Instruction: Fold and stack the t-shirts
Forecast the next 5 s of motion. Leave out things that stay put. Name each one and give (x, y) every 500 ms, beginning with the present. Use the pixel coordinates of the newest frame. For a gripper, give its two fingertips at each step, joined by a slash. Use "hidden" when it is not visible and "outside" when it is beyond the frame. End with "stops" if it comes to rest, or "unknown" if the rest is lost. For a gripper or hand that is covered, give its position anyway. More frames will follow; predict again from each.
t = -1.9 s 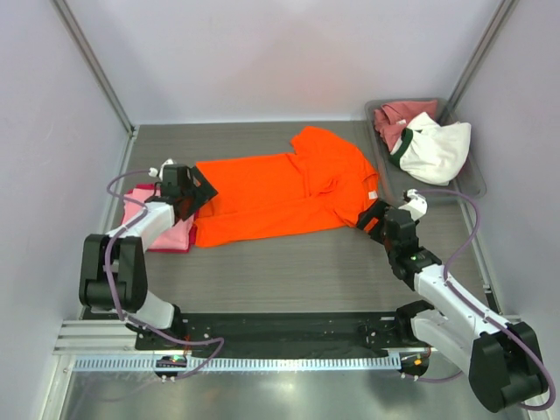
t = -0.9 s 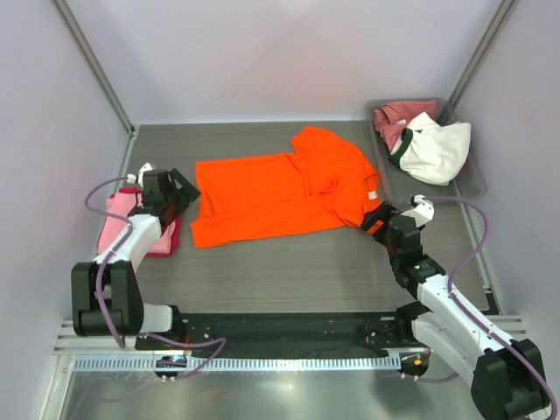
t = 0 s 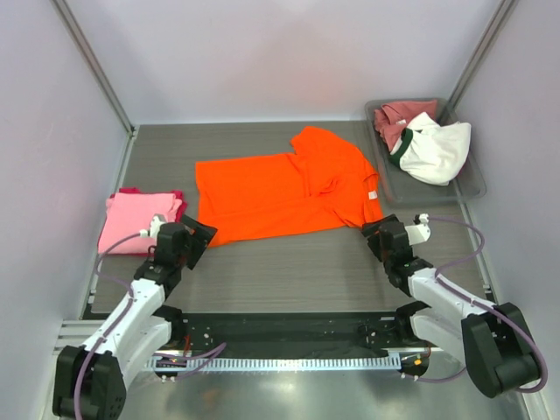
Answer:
orange t-shirt: (290, 191) (290, 191) (290, 191) (287, 191) (280, 193) (277, 195) (277, 198) (277, 198) (277, 195) (276, 184) (281, 196)
robot's left gripper: (202, 249)/(214, 229) (203, 248)/(211, 232) (207, 238)/(209, 235) (201, 234)/(202, 234) (187, 236)/(187, 236) (185, 238)/(185, 238) (186, 241)/(186, 241) (185, 240)/(185, 240) (186, 241)/(186, 241) (177, 199)/(177, 199) (183, 225)/(184, 225)
robot's right gripper: (365, 225)/(374, 240) (362, 218)/(371, 232) (363, 217)/(370, 230) (360, 220)/(368, 233) (367, 223)/(370, 227) (383, 217)/(389, 227) (365, 230)/(373, 241) (350, 234)/(357, 244) (356, 235)/(356, 235) (367, 187)/(367, 187) (378, 208)/(378, 209)

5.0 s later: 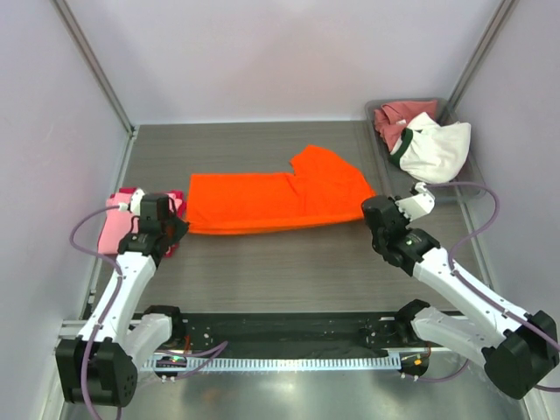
orange t-shirt: (282, 197) (289, 221) (293, 222) stops
robot's left gripper: (184, 226)/(184, 226) (182, 268)/(198, 248) (176, 235)/(198, 214) (182, 208)/(205, 190) (189, 192)/(210, 180) (190, 191)/(211, 180) (190, 191)/(208, 182) (197, 187)/(210, 181) (203, 185)/(203, 185) stops
robot's right gripper: (378, 210)/(378, 211) (382, 247)/(391, 257) (363, 214)/(385, 224) (343, 174)/(368, 179) (324, 154)/(344, 157) (330, 156)/(336, 157) (346, 156)/(346, 156) (347, 155)/(348, 155) (349, 156)/(349, 156) (356, 146)/(356, 146) (362, 154)/(362, 154)

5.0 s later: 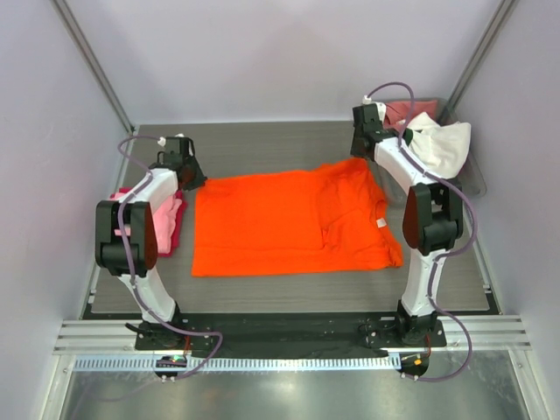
orange t-shirt: (295, 221) (295, 227) (295, 231) (296, 236) stops
robot's left gripper: (203, 183)/(203, 183) (201, 195)/(201, 195) (198, 199)/(199, 199) (198, 211)/(198, 211) (197, 213)/(197, 213) (178, 218)/(194, 205) (187, 205)/(205, 192) (191, 218)/(207, 207) (192, 216)/(201, 210) (189, 214)/(199, 208) (198, 214)/(210, 208)
robot's right gripper: (362, 154)/(362, 154) (370, 170)/(370, 170) (374, 179)/(374, 180) (379, 203)/(379, 203) (378, 221)/(379, 221) (374, 220)/(388, 227) (341, 205)/(355, 209) (331, 211)/(346, 213) (337, 215)/(337, 215) (339, 228)/(343, 228) (328, 201)/(333, 201)

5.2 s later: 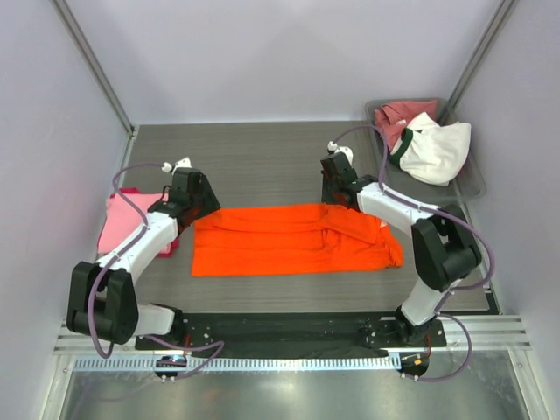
robot's left gripper: (205, 208)/(217, 203) (207, 217)/(220, 213) (206, 226)/(217, 223) (204, 230)/(209, 229) (200, 222)/(203, 220) (201, 219)/(205, 217) (203, 219)/(207, 218) (200, 215)/(204, 213) stops
robot's right gripper: (326, 197)/(329, 197) (329, 207)/(330, 207) (338, 226)/(339, 226) (337, 227)/(339, 227) (317, 217)/(319, 217) (315, 240)/(316, 240) (308, 227)/(310, 227) (283, 221)/(285, 221) (282, 226)/(284, 226) (268, 216)/(269, 216) (253, 228)/(254, 228)

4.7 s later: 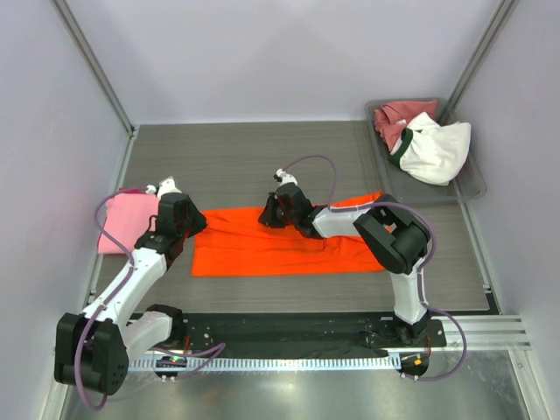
orange t-shirt: (297, 238) (297, 239) (297, 240) (297, 241) (297, 241) (296, 246) stops
robot's left gripper: (199, 219)/(203, 217) (198, 219)/(203, 217) (197, 219)/(202, 217) (195, 219)/(200, 216) (187, 219)/(192, 216) (187, 219)/(191, 216) (187, 219)/(191, 216) (193, 229)/(197, 226) (199, 232)/(202, 230) (202, 235)/(205, 232) (210, 243)/(212, 242)
robot's right gripper: (259, 220)/(261, 220) (248, 244)/(250, 244) (247, 251)/(249, 250) (225, 224)/(227, 224) (227, 229)/(228, 228) (223, 244)/(225, 243) (222, 248)/(223, 247) (216, 242)/(217, 241) (218, 251)/(219, 250) stops

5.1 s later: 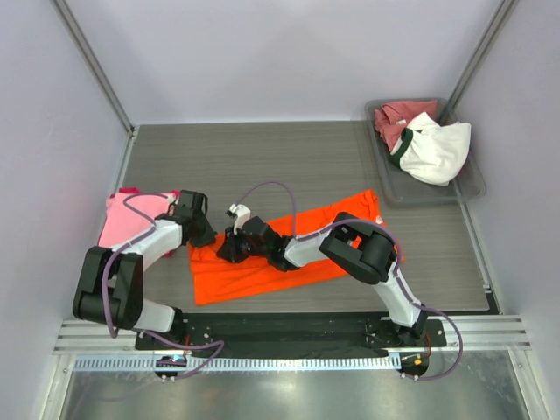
robot's left gripper: (211, 241)/(213, 240) (212, 236)/(214, 235) (212, 234)/(214, 233) (213, 233)/(215, 232) (213, 232)/(215, 231) (215, 219)/(217, 218) (205, 206)/(206, 205) (229, 212)/(244, 206) (287, 212)/(303, 209) (298, 218)/(313, 216) (298, 219)/(313, 217)
robot's right gripper: (217, 255)/(219, 254) (216, 259)/(217, 258) (215, 247)/(222, 244) (208, 256)/(214, 252) (211, 271)/(216, 266) (247, 231)/(254, 228) (326, 211)/(338, 213) (334, 208)/(347, 210) (335, 224)/(346, 225) (344, 231)/(353, 232) (332, 213)/(341, 214)

